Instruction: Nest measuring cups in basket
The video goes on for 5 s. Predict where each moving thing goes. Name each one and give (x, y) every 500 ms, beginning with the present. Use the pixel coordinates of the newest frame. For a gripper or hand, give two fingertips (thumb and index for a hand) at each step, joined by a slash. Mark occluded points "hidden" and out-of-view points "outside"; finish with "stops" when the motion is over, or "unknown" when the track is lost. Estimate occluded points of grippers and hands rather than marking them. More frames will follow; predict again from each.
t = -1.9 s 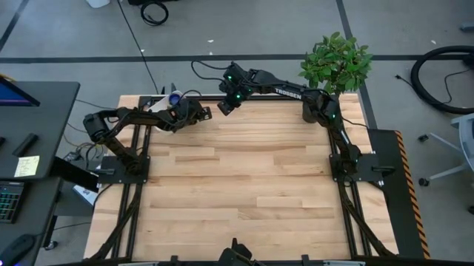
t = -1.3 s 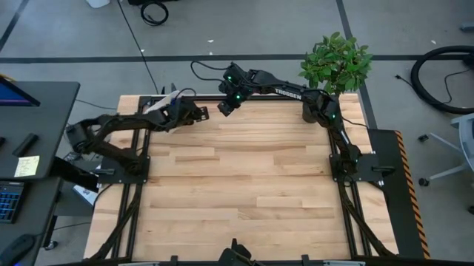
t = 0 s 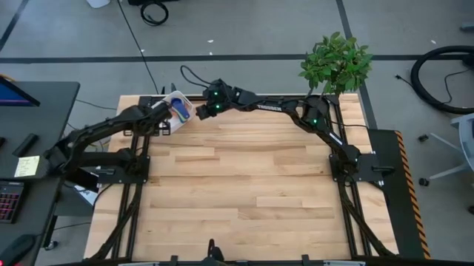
white plastic basket: (172, 113) (178, 113) (185, 112) (190, 112) stops
nested colorful measuring cups: (179, 109) (185, 110) (191, 111) stops
robot's left gripper: (146, 132)/(152, 132) (148, 127)/(152, 127) (158, 123)/(163, 124) (168, 128)/(172, 129) (185, 130)/(189, 131) (197, 130)/(200, 131) (195, 135)/(199, 136) (173, 124)/(177, 125) (166, 122)/(170, 122) (164, 120)/(168, 120) (180, 124)/(183, 125)
robot's right gripper: (196, 114)/(196, 114) (195, 116)/(195, 116) (199, 108)/(199, 108) (189, 120)/(189, 120) (189, 118)/(189, 118) (188, 119)/(188, 119) (188, 118)/(189, 118) (201, 109)/(201, 109) (215, 113)/(215, 112) (212, 117)/(213, 117) (207, 117)/(207, 117)

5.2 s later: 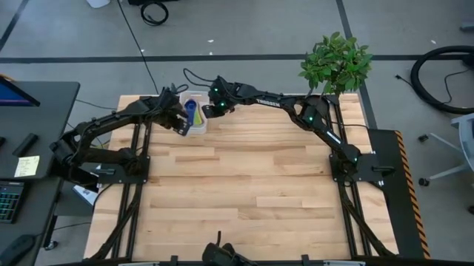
white plastic basket: (193, 112) (193, 112) (193, 112) (187, 112) (177, 115) (166, 118) (164, 118) stops
nested colorful measuring cups: (192, 112) (192, 112) (192, 112) (187, 114) (177, 117) (167, 120) (165, 119) stops
robot's left gripper: (181, 124)/(184, 126) (183, 125)/(184, 129) (182, 126)/(182, 131) (181, 130)/(181, 131) (170, 137)/(170, 137) (156, 138)/(156, 138) (153, 136)/(154, 138) (154, 134)/(155, 137) (153, 131)/(154, 137) (147, 125)/(148, 132) (148, 108)/(152, 115)
robot's right gripper: (207, 118)/(207, 118) (207, 118)/(207, 118) (204, 117)/(204, 117) (203, 116)/(203, 116) (204, 115)/(204, 115) (203, 116)/(203, 116) (203, 115)/(203, 115) (203, 115)/(203, 115) (202, 115)/(202, 114) (202, 115)/(202, 115) (198, 107)/(198, 107)

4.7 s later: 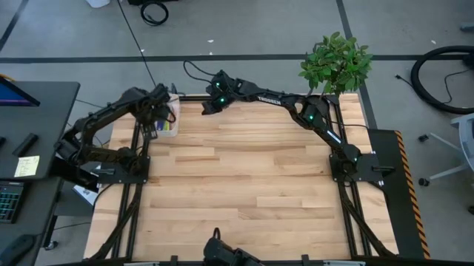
robot's left gripper: (146, 122)/(148, 129) (145, 91)/(150, 99) (89, 88)/(98, 96) (10, 118)/(22, 126) outside (11, 138)/(20, 147) (22, 157)/(30, 165) (55, 157)/(63, 162) (101, 121)/(109, 125) (142, 102)/(147, 108) (163, 110)/(167, 115)
robot's right gripper: (201, 115)/(202, 115) (204, 91)/(204, 91) (258, 58)/(258, 58) (307, 59)/(307, 59) (342, 65)/(342, 64) (356, 89)/(356, 88) (333, 103)/(333, 103) (304, 112)/(304, 112) (293, 117)/(293, 116) (286, 115)/(286, 115) (276, 121)/(276, 121)

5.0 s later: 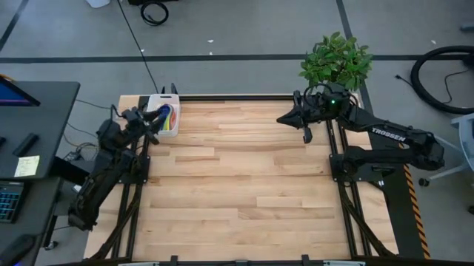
robot's left gripper: (163, 110)/(167, 115) (165, 112)/(169, 118) (168, 119)/(172, 124) (170, 122)/(174, 127) (172, 122)/(175, 128) (177, 129)/(178, 136) (178, 138)/(178, 145) stops
robot's right gripper: (276, 121)/(276, 121) (289, 128)/(289, 127) (292, 134)/(292, 134) (292, 138)/(292, 137) (293, 137)/(293, 136) (302, 137)/(302, 137) (315, 144)/(315, 143) (312, 148)/(312, 147) (305, 149)/(305, 149) (303, 144)/(302, 144) (303, 144)/(302, 144)

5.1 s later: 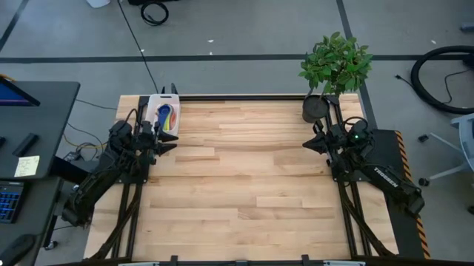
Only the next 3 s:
human hand: outside outside (11, 242)/(25, 243) (21, 236)/(34, 241) stops

